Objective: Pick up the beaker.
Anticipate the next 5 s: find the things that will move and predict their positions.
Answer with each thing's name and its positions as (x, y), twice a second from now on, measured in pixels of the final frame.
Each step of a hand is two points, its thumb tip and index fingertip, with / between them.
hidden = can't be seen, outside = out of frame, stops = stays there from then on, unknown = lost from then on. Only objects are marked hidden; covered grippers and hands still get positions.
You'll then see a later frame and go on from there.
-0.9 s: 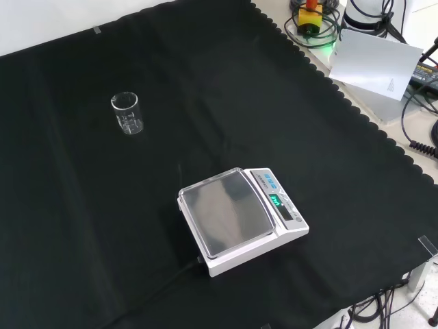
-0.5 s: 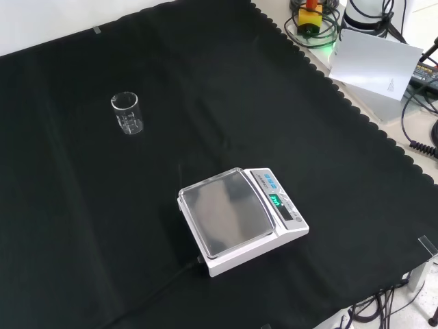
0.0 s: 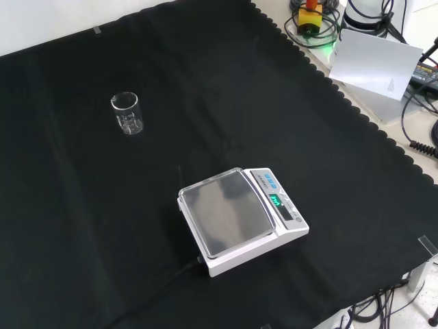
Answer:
white five-fingered robot hand: outside outside outside (176, 33)/(117, 13) (155, 59)/(97, 41) (135, 85)/(77, 69) (141, 92)/(82, 78) (147, 106)/(88, 96) (146, 117)/(90, 109) (142, 121)/(103, 119) (140, 115)/(102, 108)

